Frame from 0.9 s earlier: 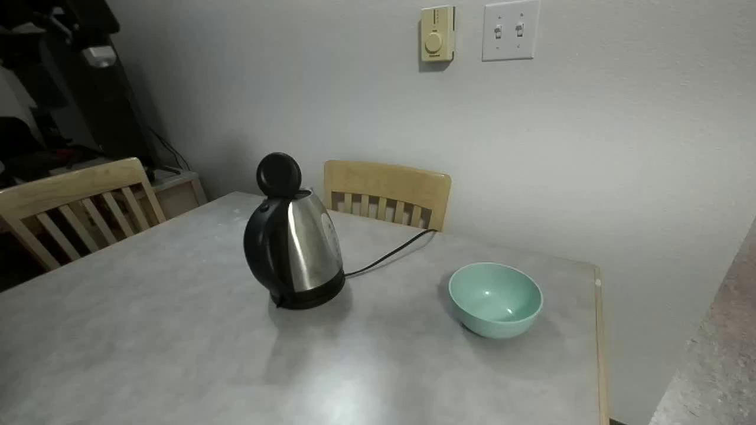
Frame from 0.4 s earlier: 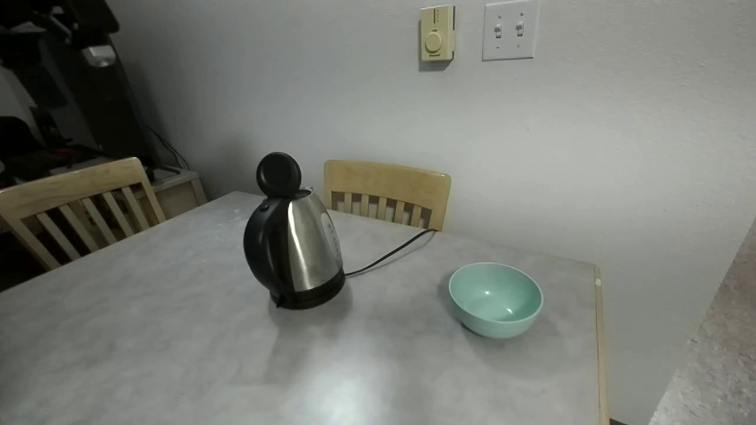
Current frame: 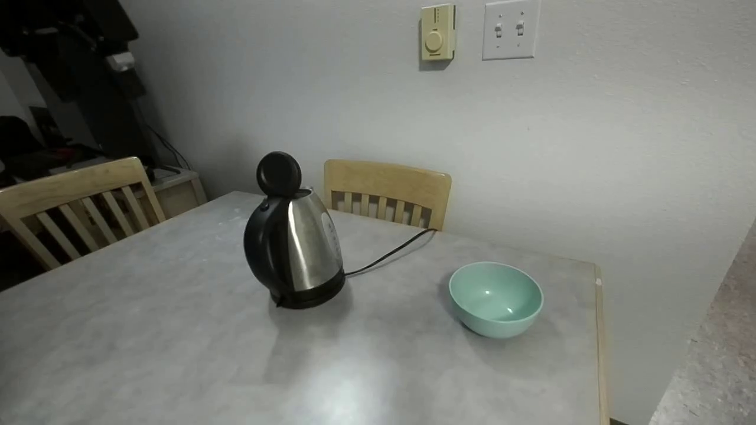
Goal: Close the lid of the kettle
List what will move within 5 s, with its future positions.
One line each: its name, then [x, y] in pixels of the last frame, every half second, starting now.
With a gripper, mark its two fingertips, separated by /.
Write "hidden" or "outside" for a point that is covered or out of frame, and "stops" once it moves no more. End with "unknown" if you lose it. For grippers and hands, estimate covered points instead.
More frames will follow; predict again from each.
black kettle lid: [279, 175] [279, 175] [279, 175] [279, 175] [279, 175] [280, 175] [285, 183] [289, 194] stops
gripper: [136, 97]/[79, 98] [216, 122]/[165, 108] [214, 140]/[194, 136] [227, 149]/[227, 149] [266, 140]/[265, 140] [283, 159]/[282, 159] [276, 172]/[275, 173] [285, 187]/[284, 188] [279, 186]/[278, 186] [258, 147]/[257, 147] [239, 135]/[239, 136]

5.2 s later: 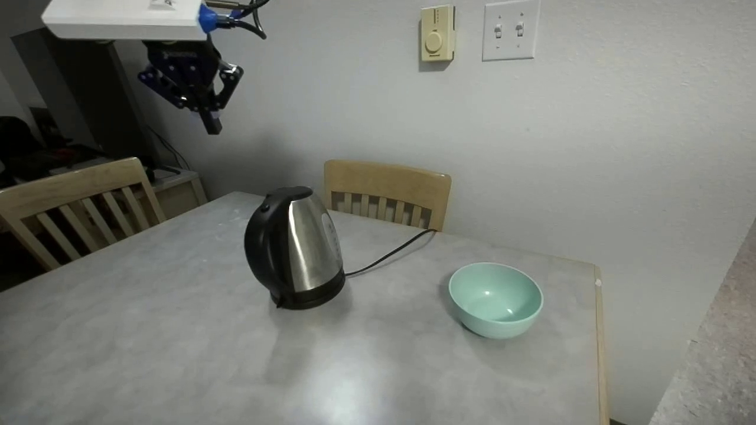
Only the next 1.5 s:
gripper: [217, 131]/[216, 131] [213, 125]/[201, 124] [226, 120]/[184, 115] [235, 115]/[181, 105]

